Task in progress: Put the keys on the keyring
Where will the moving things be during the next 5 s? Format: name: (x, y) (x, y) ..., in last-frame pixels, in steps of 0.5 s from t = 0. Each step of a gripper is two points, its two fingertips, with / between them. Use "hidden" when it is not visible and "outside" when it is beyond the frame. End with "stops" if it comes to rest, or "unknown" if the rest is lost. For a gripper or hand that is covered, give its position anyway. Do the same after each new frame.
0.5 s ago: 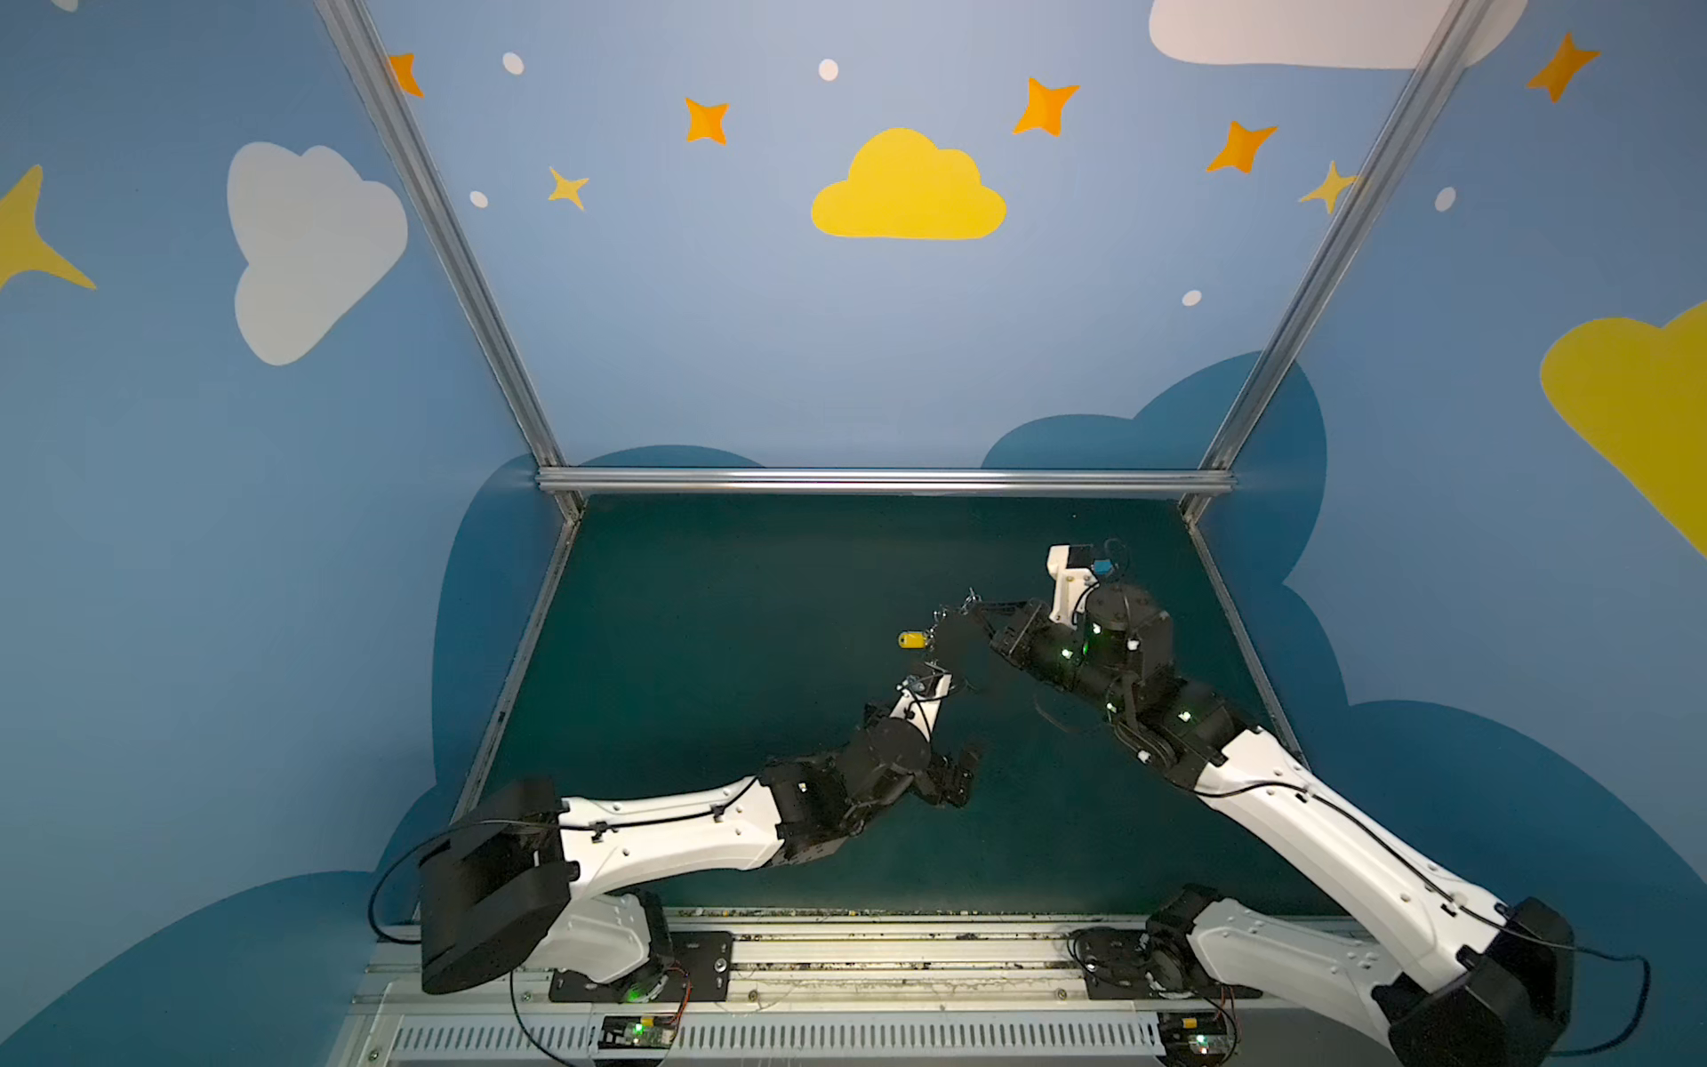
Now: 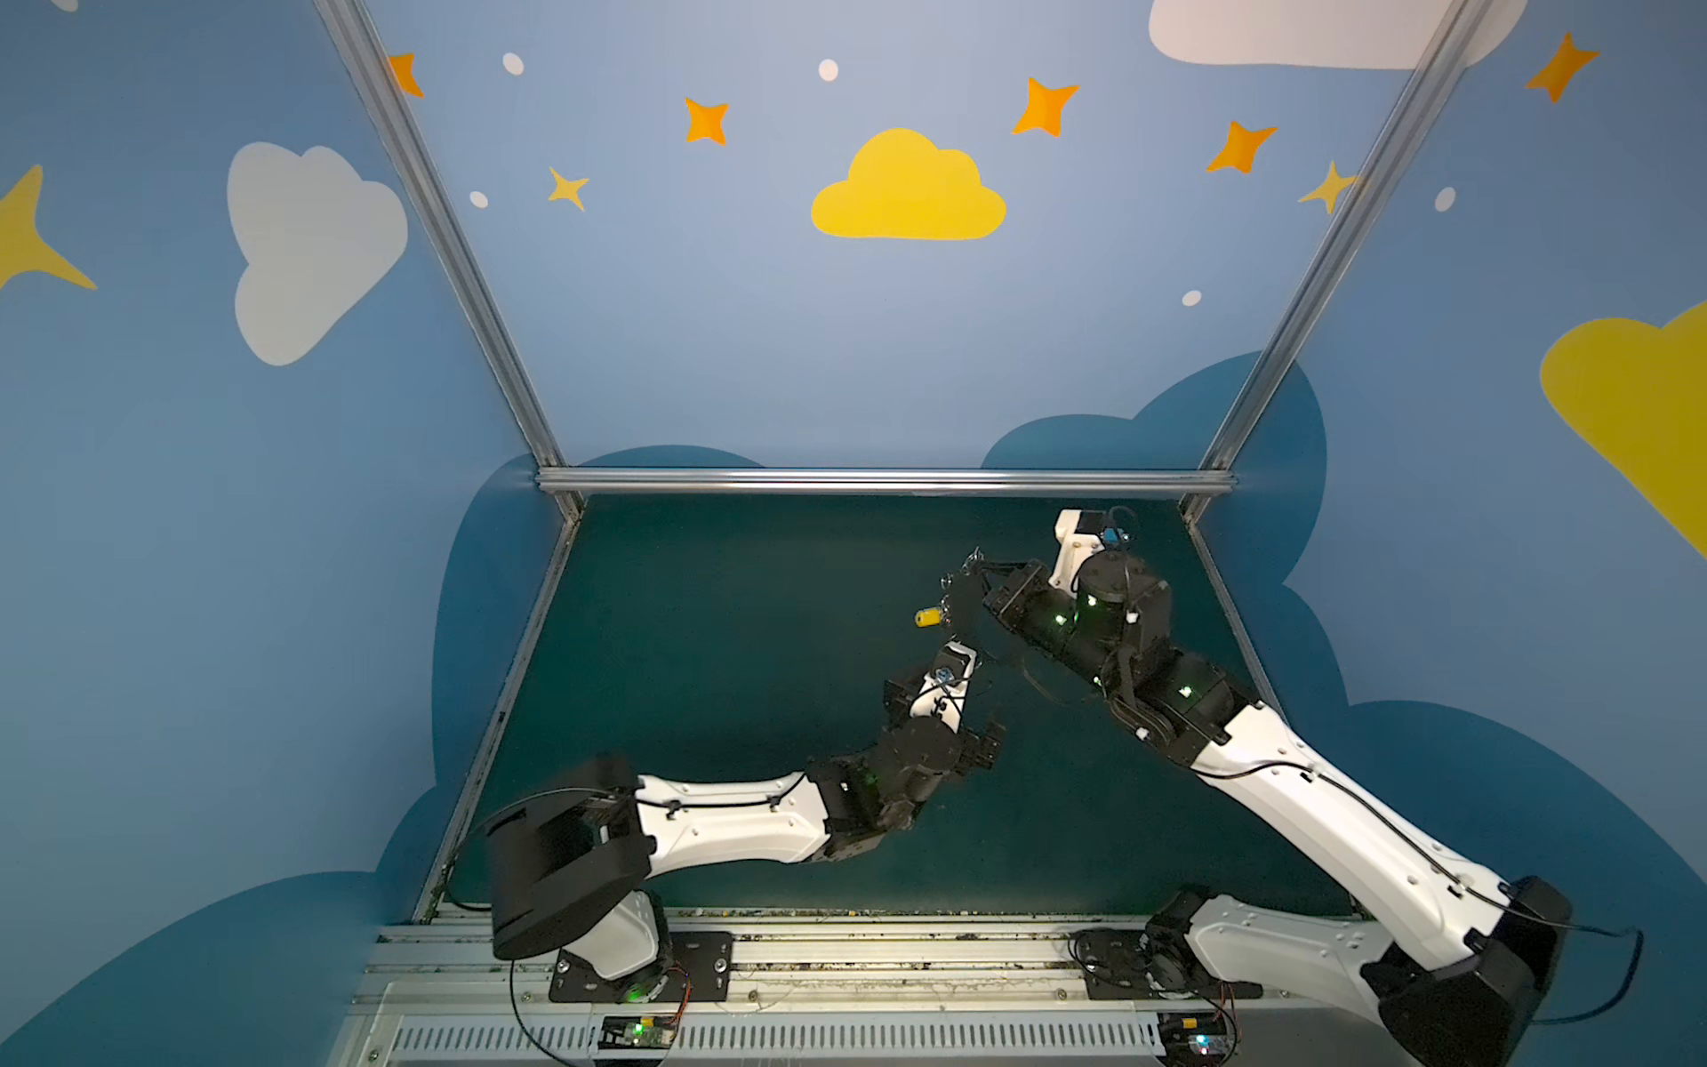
large grey metal keyring: (965, 616) (957, 614) (948, 611) (905, 643) (857, 724) (901, 706) (918, 692) (872, 708) (852, 718) stops
key with yellow tag: (931, 616) (942, 619) (953, 621) hidden (878, 750) (925, 723) (944, 702) (912, 696) stops
key with blue tag: (974, 563) (969, 573) (964, 583) (931, 626) (912, 688) (944, 671) (946, 655) (889, 660) (862, 658) stops
left gripper: (960, 662)/(974, 664) (945, 647)/(959, 650) (930, 632)/(944, 637) (896, 655)/(907, 663) (859, 700)/(871, 704) (896, 677)/(909, 676) (900, 667)/(910, 668) (836, 696)/(837, 703) (782, 657)/(789, 687) (736, 634)/(747, 670) (709, 643)/(717, 672)
right gripper: (979, 563)/(976, 574) (976, 568)/(974, 579) (974, 573)/(971, 584) (1043, 620)/(1036, 640) (1040, 657)/(1034, 674) (1045, 674)/(1042, 690) (1048, 681)/(1046, 698) (1040, 677)/(1040, 695) (1031, 654)/(1026, 682) (1052, 656)/(1046, 687) (1077, 672)/(1072, 699)

